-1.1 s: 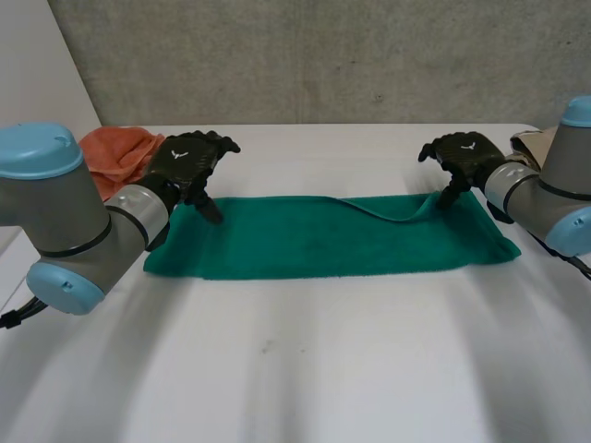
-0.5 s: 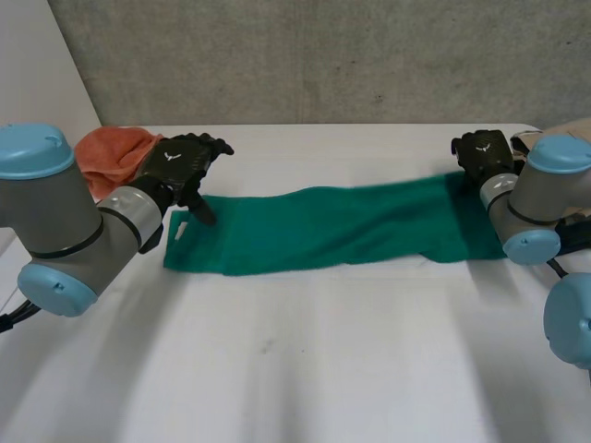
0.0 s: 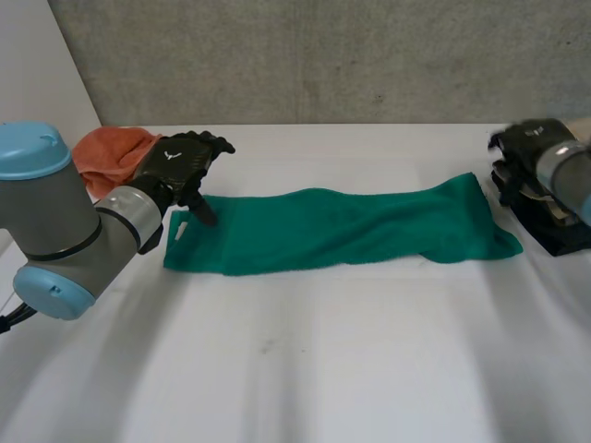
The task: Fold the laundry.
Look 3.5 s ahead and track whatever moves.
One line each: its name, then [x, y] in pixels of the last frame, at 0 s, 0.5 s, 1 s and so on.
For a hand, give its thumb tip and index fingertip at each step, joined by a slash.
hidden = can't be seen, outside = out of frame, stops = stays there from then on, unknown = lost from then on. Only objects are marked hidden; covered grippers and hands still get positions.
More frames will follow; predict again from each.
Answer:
green towel: [340, 228] [340, 228] [347, 228] [340, 230] [259, 240] [276, 250] [337, 260] [343, 271]
left robot hand: [214, 223]/[233, 151] [218, 229]/[237, 157] [220, 234]/[240, 162] [189, 213]/[206, 137] [170, 223]/[186, 148] [204, 232]/[224, 156] [222, 242]/[245, 164] [232, 233]/[253, 150]
right robot hand: [504, 203]/[490, 148] [489, 247]/[486, 225] [513, 243]/[507, 226] [426, 193]/[411, 175] [185, 259]/[174, 247] [344, 243]/[321, 202] [429, 238]/[416, 214] [392, 256]/[363, 201]

